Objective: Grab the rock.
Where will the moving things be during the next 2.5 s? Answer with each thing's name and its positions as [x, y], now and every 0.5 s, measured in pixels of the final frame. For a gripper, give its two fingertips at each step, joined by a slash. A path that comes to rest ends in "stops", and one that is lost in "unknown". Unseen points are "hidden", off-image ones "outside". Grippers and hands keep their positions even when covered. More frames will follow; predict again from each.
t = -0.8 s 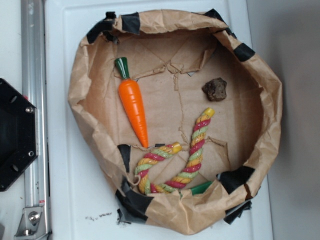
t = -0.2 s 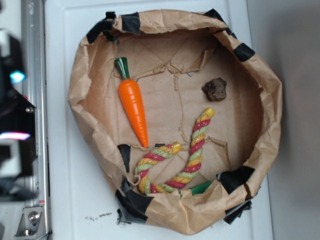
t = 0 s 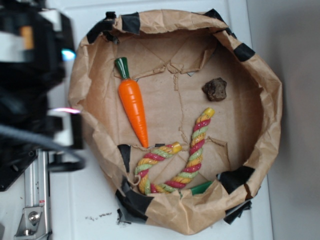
black robot gripper: [68, 56]/[67, 110] [150, 57]/[149, 104] [203, 64]/[203, 102] [210, 77]/[211, 105] [201, 80]/[201, 99] [184, 66]/[184, 89]

